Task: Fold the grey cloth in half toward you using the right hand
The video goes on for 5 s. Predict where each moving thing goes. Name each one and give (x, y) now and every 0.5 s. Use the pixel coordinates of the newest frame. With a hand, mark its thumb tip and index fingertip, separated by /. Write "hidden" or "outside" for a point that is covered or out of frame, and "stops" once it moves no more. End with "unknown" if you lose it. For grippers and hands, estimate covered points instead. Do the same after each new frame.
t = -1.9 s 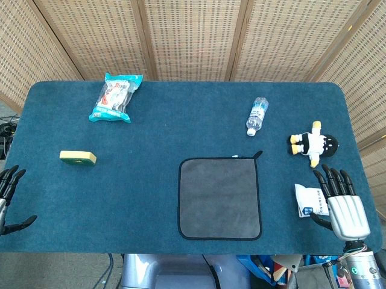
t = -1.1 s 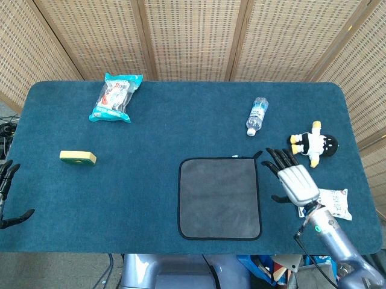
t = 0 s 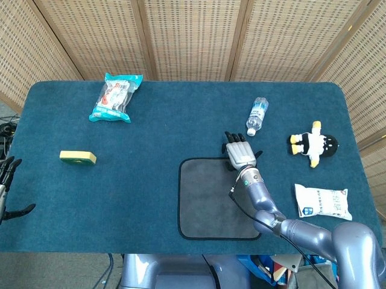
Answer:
grey and green cloth: (220, 198) (220, 198) (219, 199) (219, 200) (219, 202) (219, 206) (220, 211) (221, 215) (221, 217) stops
right robot hand: (227, 163)/(223, 152) (227, 162)/(225, 155) (227, 165)/(224, 158) (228, 168)/(224, 161) (228, 175)/(224, 167) (231, 190)/(225, 180) (235, 207)/(229, 197) (233, 220)/(226, 211) (232, 227)/(223, 219) (231, 233)/(223, 225) (229, 235)/(213, 218)

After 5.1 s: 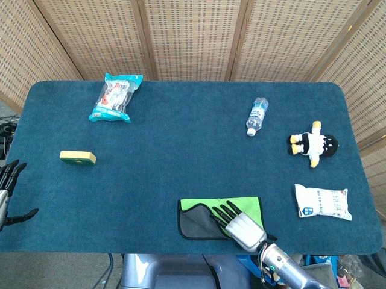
right robot hand: (229, 235)/(210, 216) (226, 227)/(206, 195) (213, 218)/(201, 198) (205, 212)/(199, 202) (206, 215)/(201, 207) (202, 226)/(198, 218) (193, 230)/(190, 223) (190, 233)/(180, 220) (197, 241)/(172, 207) (199, 236)/(173, 203) (199, 239)/(172, 209)

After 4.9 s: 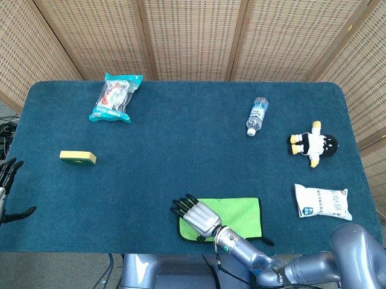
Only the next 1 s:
right robot hand: (198, 239)/(171, 209) (203, 237)/(175, 208) (235, 210)/(213, 177)

